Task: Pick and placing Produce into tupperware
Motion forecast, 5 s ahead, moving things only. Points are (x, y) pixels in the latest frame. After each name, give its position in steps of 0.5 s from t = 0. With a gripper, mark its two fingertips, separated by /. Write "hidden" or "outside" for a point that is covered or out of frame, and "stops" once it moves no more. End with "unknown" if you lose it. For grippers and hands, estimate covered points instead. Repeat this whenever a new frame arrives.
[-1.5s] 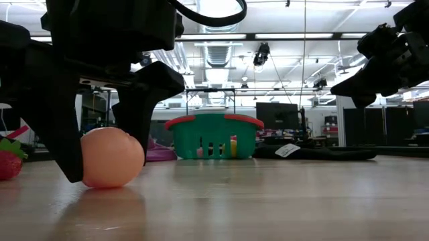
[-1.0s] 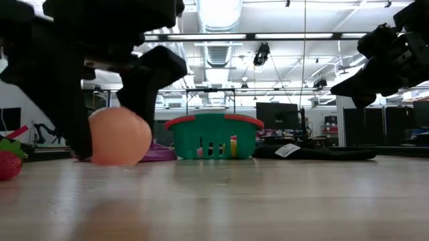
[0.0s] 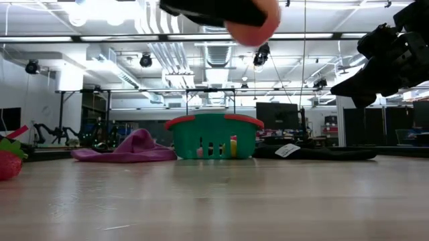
toy peach: (251, 18) (222, 23) (193, 27) (149, 37) (163, 61) (187, 88) (200, 103) (207, 110) (208, 114) hidden hidden
robot's left gripper: (252, 22)/(253, 15) (252, 26)/(259, 18) (198, 30)/(199, 23) (148, 37)/(153, 33) (158, 59)/(167, 59) (183, 84)/(191, 85) (199, 96)/(208, 97) (203, 104)/(214, 103) (198, 110)/(210, 109) (196, 109)/(208, 108) (198, 116)/(210, 117)

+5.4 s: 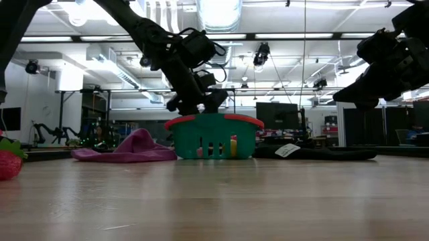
toy peach: hidden (214, 144) (204, 145) stops
robot's left gripper: (199, 119)/(211, 119) (201, 119)/(214, 119) (209, 43)/(218, 40) outside outside outside outside (96, 11)/outside (51, 60)/(58, 48) (47, 70)/(63, 65) (32, 73)/(65, 74)

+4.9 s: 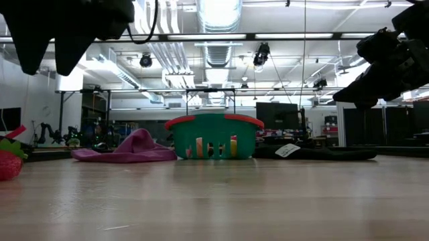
red toy strawberry: (7, 161) (7, 161) (7, 161) (7, 161) (6, 161) (5, 161) (4, 161) (9, 158) (108, 99) hidden (218, 17)
robot's left gripper: (36, 71)/(67, 70) (6, 94)/(50, 104) outside/(38, 133) outside/(17, 156) outside/(22, 175) outside/(19, 175) outside/(12, 172) (7, 159)/(24, 165) (112, 106)/(124, 104) (190, 22)/(198, 12) outside

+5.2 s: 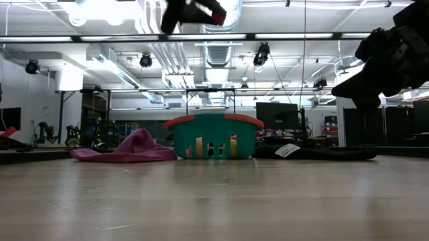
red toy strawberry: (218, 17) (212, 76) hidden hidden hidden hidden hidden hidden hidden hidden hidden
robot's left gripper: (210, 19)/(215, 12) (205, 75)/(210, 71) (204, 106)/(210, 104) (204, 121)/(210, 119) (206, 120)/(215, 117) (247, 39)/(251, 33) outside outside (176, 3)/outside (142, 31)/(140, 26) (121, 45)/(117, 41)
robot's right gripper: (332, 94)/(332, 94) (333, 95)/(333, 95) (333, 95)/(333, 95) (333, 95)/(333, 95) (333, 95)/(333, 95) (332, 93)/(332, 93) (328, 21)/(328, 21) (345, 34)/(345, 34) (338, 55)/(338, 55) (335, 58)/(335, 58) (335, 59)/(335, 59)

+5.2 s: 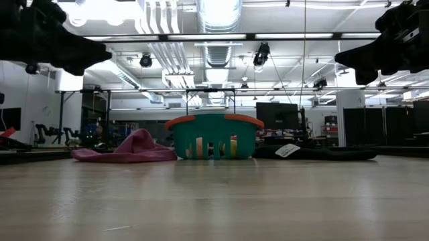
robot's left gripper: (109, 56)/(104, 51) (98, 59)/(96, 58) (97, 63)/(97, 63) (97, 63)/(97, 63) (98, 53)/(98, 53) stops

